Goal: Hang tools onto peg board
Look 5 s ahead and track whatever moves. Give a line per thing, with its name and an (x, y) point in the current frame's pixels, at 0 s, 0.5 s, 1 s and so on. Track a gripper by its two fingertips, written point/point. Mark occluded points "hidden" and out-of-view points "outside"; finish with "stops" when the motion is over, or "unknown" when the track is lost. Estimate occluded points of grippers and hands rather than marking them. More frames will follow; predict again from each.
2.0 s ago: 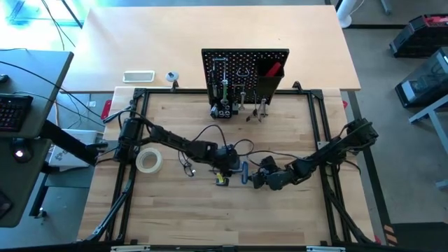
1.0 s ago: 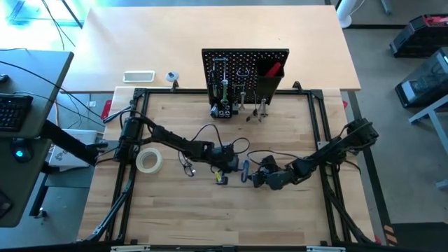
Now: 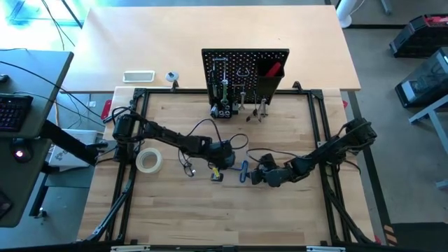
robot's left gripper: (231, 167)/(231, 167) (237, 162)/(235, 167) (237, 166)/(235, 171) (237, 168)/(235, 172) (237, 171)/(236, 174) (239, 171)/(239, 171) (241, 171)/(241, 171) (240, 171)/(239, 173) (229, 164)/(228, 168) (225, 167)/(225, 169) (232, 169)/(231, 172)
robot's right gripper: (247, 174)/(252, 172) (247, 173)/(252, 171) (247, 173)/(252, 171) (247, 173)/(252, 171) (247, 172)/(252, 170) (248, 176)/(253, 174) (250, 180)/(255, 178) (250, 180)/(255, 179) (249, 180)/(255, 178) (249, 178)/(254, 176) (237, 171)/(243, 169)

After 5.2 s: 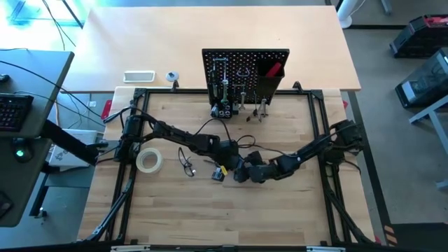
robot's left gripper: (229, 171)/(229, 171) (231, 169)/(231, 169) (234, 168)/(234, 168) (233, 165)/(231, 168) (233, 160)/(231, 166) (229, 166)/(229, 166) (230, 165)/(229, 165) (231, 164)/(231, 164) (234, 162)/(234, 162) (226, 156)/(225, 158) (230, 157)/(226, 162)

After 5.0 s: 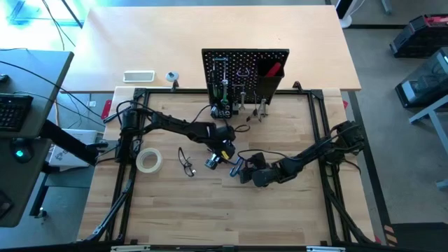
robot's left gripper: (230, 157)/(226, 162) (227, 163)/(226, 163) (229, 162)/(229, 162) (231, 162)/(231, 162) (234, 161)/(234, 161) (234, 159)/(234, 159) (228, 151)/(227, 151) (223, 157)/(219, 162) (227, 155)/(224, 162) (226, 156)/(224, 160) (223, 159)/(221, 163)
robot's right gripper: (238, 172)/(243, 170) (237, 171)/(243, 170) (240, 174)/(246, 173) (238, 169)/(244, 168) (233, 159)/(237, 159) (234, 160)/(234, 160) (234, 167)/(234, 167) (239, 160)/(239, 159) (234, 157)/(234, 156) (231, 157)/(231, 157) (234, 160)/(234, 160)

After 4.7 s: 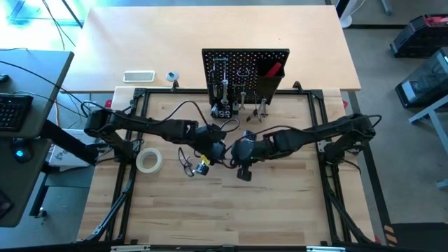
blue T-handle hex key: (231, 157) (231, 158) (231, 158) (230, 156) (238, 155) (251, 148) (256, 145) (257, 145) (258, 144) (259, 144) (261, 139)
robot's left gripper: (225, 159)/(223, 163) (224, 158)/(222, 162) (224, 158)/(222, 164) (222, 158)/(222, 158) (228, 156)/(228, 156) (244, 148)/(244, 148) (250, 142)/(250, 142) stops
robot's right gripper: (232, 159)/(233, 158) (232, 162)/(233, 161) (227, 160)/(228, 159) (229, 158)/(229, 157) (244, 156)/(245, 149) (268, 145)/(272, 138) (267, 147)/(270, 139) (266, 145)/(270, 138) (266, 149)/(270, 141) (257, 146)/(260, 140) (258, 143)/(259, 142)

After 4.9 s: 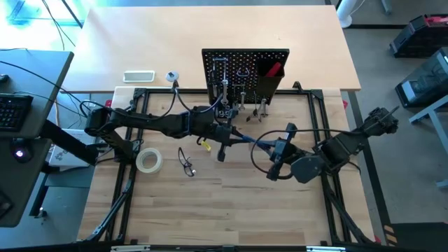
blue T-handle hex key: (260, 143) (267, 123) (275, 97) (282, 66) (276, 61) (269, 69) (270, 71) (274, 73) (278, 75) stops
robot's left gripper: (250, 140)/(250, 140) (248, 130)/(247, 134) (219, 112)/(220, 120) (204, 142)/(202, 149) (203, 145)/(202, 152) (199, 146)/(198, 153) (193, 147)/(192, 154) (187, 141)/(187, 147) (173, 153)/(172, 160) (182, 151)/(181, 156) (187, 152)/(184, 156)
robot's right gripper: (258, 144)/(258, 143) (262, 132)/(262, 131) (281, 88)/(282, 88) (298, 60)/(298, 59) (280, 62)/(281, 62) (272, 72)/(273, 70) (276, 71)/(279, 65) (282, 69)/(289, 58) (272, 115)/(273, 102) (247, 154)/(246, 142) (240, 164)/(239, 153)

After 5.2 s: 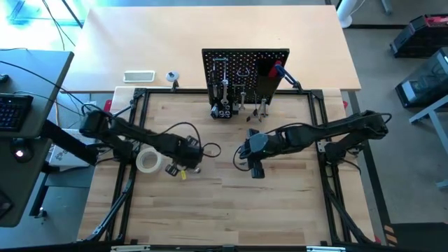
black-framed glasses: (190, 160) (211, 145) (221, 130) (231, 115) (231, 110) (228, 109) (225, 107) (223, 106) stops
robot's left gripper: (186, 157)/(185, 158) (206, 142)/(206, 142) (221, 120)/(221, 120) (229, 116)/(229, 116) (227, 107)/(227, 107) (225, 102)/(225, 102) (223, 101)/(223, 101) (218, 95)/(218, 95) (215, 91)/(215, 91) (211, 92)/(213, 96) (199, 92)/(203, 98)
robot's right gripper: (239, 164)/(239, 153) (252, 164)/(252, 154) (261, 160)/(263, 149) (262, 156)/(265, 146) stops

